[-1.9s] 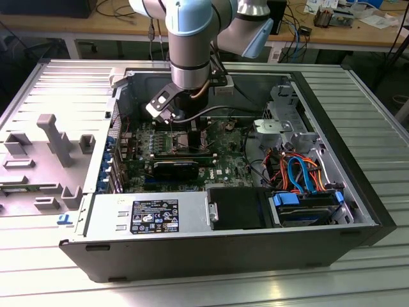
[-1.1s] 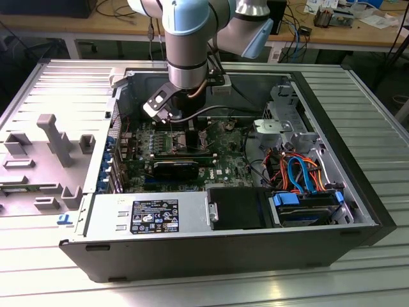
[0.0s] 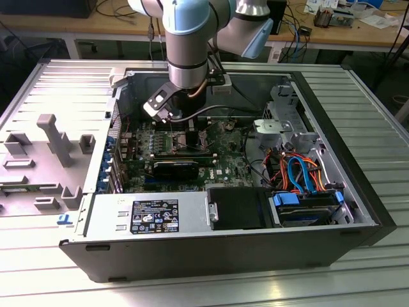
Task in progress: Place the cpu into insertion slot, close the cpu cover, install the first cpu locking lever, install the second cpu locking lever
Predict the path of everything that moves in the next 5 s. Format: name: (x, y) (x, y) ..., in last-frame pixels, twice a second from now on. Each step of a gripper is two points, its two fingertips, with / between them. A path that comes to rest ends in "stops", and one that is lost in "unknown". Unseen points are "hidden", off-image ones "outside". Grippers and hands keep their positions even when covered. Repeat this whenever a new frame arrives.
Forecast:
gripper: (191, 148)/(189, 136) (191, 148)/(190, 136) (191, 149)/(190, 134) (191, 147)/(190, 133) (191, 145)/(190, 132) (191, 141)/(190, 135) (186, 140)/(185, 135) stops

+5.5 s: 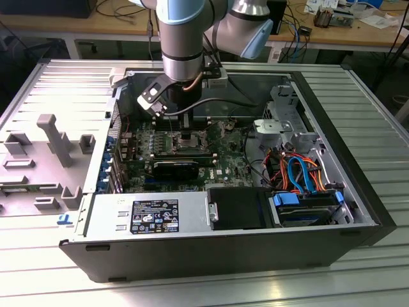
gripper: (186, 138)/(186, 138) (181, 138)/(181, 137) (178, 138)/(178, 138) (177, 139)/(177, 139) (176, 140)/(176, 140) (177, 141)/(177, 141) (178, 140)/(178, 140) (178, 139)/(178, 139) (180, 139)/(180, 139) stops

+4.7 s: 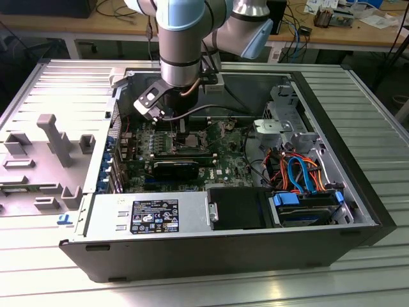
gripper: (180, 142)/(180, 142) (180, 139)/(180, 139) (185, 136)/(185, 136) (189, 128)/(189, 128) (190, 122)/(190, 122) (191, 123)/(191, 122) (192, 123)/(192, 122) (192, 123)/(192, 122) (192, 123)/(192, 122) (194, 123)/(194, 122) (196, 123)/(196, 123)

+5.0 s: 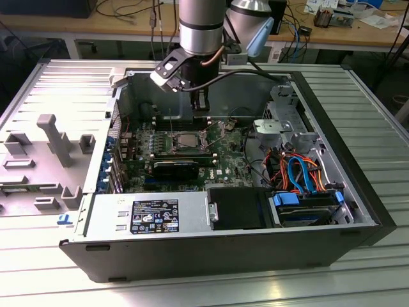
gripper: (196, 123)/(196, 123) (200, 123)/(200, 123) (201, 123)/(201, 123) (201, 123)/(201, 123) (201, 123)/(201, 123) (202, 123)/(202, 123) (205, 123)/(205, 123) (211, 124)/(211, 123) (219, 124)/(219, 124) (226, 124)/(226, 123) (230, 124)/(230, 123)

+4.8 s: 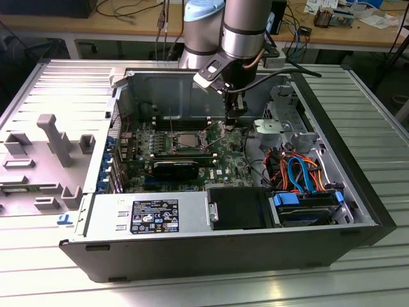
gripper: (229, 124)/(229, 123) (232, 126)/(232, 126) (232, 126)/(232, 126) (232, 126)/(232, 126) (232, 128)/(232, 127) (231, 130)/(231, 130) (224, 130)/(224, 130) (220, 127)/(220, 126) (216, 126)/(216, 126) stops

